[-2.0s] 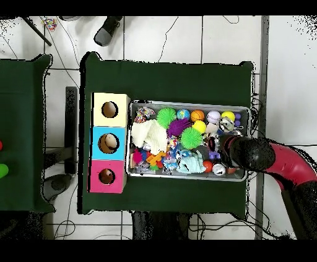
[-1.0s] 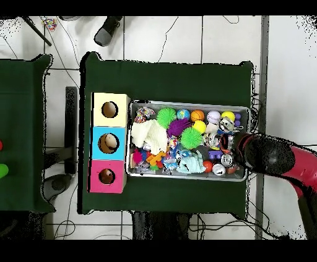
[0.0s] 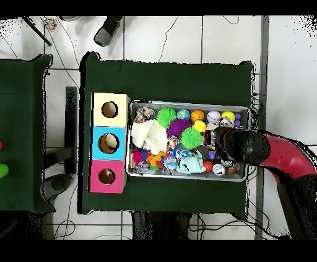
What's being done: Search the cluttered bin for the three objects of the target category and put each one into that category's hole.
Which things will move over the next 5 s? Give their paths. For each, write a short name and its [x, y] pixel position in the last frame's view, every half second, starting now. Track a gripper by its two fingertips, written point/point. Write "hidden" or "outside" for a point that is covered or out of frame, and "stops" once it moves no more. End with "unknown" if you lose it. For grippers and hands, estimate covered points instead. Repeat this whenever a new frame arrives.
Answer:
gripper: [207, 134]/[217, 133] [215, 144]/[225, 144] [214, 160]/[224, 159] [215, 164]/[225, 164] [229, 154]/[239, 155] [242, 140]/[252, 140] [233, 131]/[243, 132] [223, 132]/[233, 131] [225, 131]/[234, 131] [231, 137]/[241, 138] [232, 141]/[241, 142]

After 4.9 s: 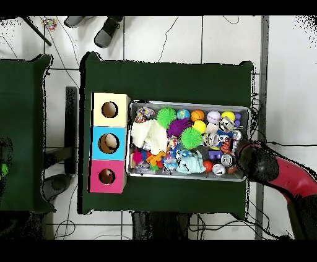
orange tiger-striped toy: [226, 147] [224, 150] [224, 153] [223, 157] [224, 159] [226, 159] [225, 158] [207, 152] [204, 150] stops
small silver-topped can: [227, 160] [228, 162] hidden hidden hidden hidden [232, 172] [234, 173] stops
gripper: [233, 140]/[242, 140] [229, 144]/[238, 144] [224, 146]/[233, 147] [222, 151]/[226, 151] [225, 158]/[225, 158] [229, 160]/[229, 160] [235, 164]/[235, 164] [234, 168]/[234, 168] [217, 168]/[217, 168] [197, 169]/[197, 169] [195, 187]/[195, 187]

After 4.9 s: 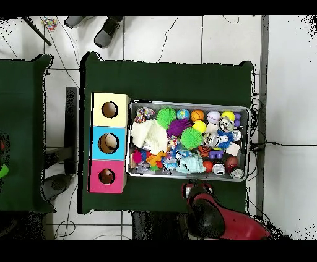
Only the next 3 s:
gripper: [193, 181]/[193, 181] [204, 223]/[204, 223] [212, 239]/[212, 239] [208, 236]/[208, 236] [205, 237]/[205, 237] [191, 228]/[191, 228] [184, 214]/[184, 214]

